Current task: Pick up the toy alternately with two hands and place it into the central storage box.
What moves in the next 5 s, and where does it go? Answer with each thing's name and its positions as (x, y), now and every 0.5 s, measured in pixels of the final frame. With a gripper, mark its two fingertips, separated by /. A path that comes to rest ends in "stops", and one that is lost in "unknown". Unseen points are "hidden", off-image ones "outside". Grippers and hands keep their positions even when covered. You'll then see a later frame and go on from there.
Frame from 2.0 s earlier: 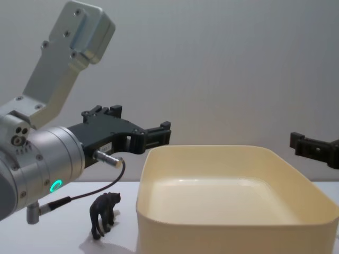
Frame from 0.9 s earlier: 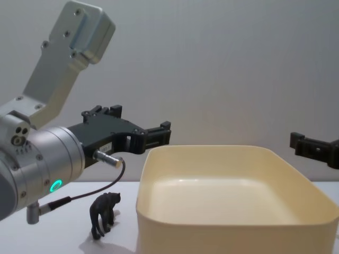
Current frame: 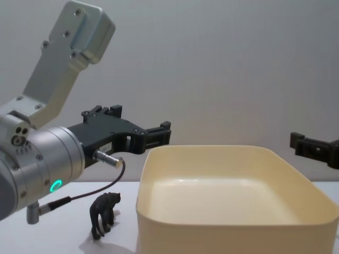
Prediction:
tan toy lioness: hidden hidden hidden hidden hidden hidden hidden hidden hidden (338, 108) (275, 153)
right gripper: (294, 141)/(338, 133) (321, 140)/(338, 133) outside outside outside outside outside outside outside (336, 126)/(338, 124) (265, 135)/(287, 132)

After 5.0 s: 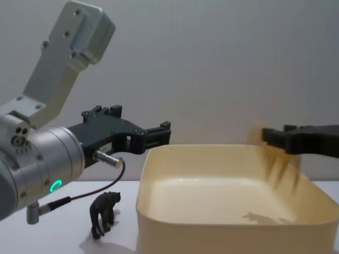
tan toy lioness: (275, 153) (256, 214) stops
right gripper: (265, 135)/(287, 132) (237, 141)/(274, 134) outside outside outside outside outside outside outside outside (311, 125)/(323, 122)

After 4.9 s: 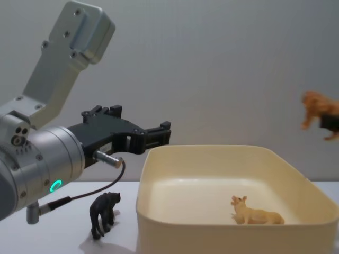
tan toy lioness: (256, 215) (256, 215) (236, 213) stops
orange toy tiger: (328, 113) (270, 173) (282, 214) stops
left gripper: (117, 113)/(166, 132) (117, 113)/(166, 132) (117, 113)/(166, 132) (117, 113)/(166, 132) (108, 124)/(157, 141) (99, 135)/(148, 149) (92, 156)/(139, 166) (81, 174)/(128, 184) (78, 189)/(124, 197) (83, 198)/(120, 203) (95, 200)/(114, 204)
right gripper: (323, 121)/(333, 119) (265, 139)/(284, 135) (239, 151)/(275, 143) (265, 125)/(302, 123) (273, 117)/(311, 116) (281, 109)/(320, 108) (283, 108)/(322, 106) stops

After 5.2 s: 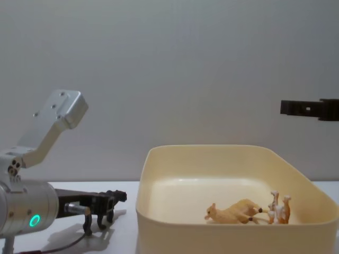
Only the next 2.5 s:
black toy panther: (102, 208) (111, 168) (121, 127) (144, 103) (164, 119) (186, 205)
left gripper: (101, 200)/(112, 203) (110, 161)/(121, 164) (119, 121)/(129, 124) (140, 97)/(149, 99) (160, 113)/(169, 116) (157, 123)/(181, 134)

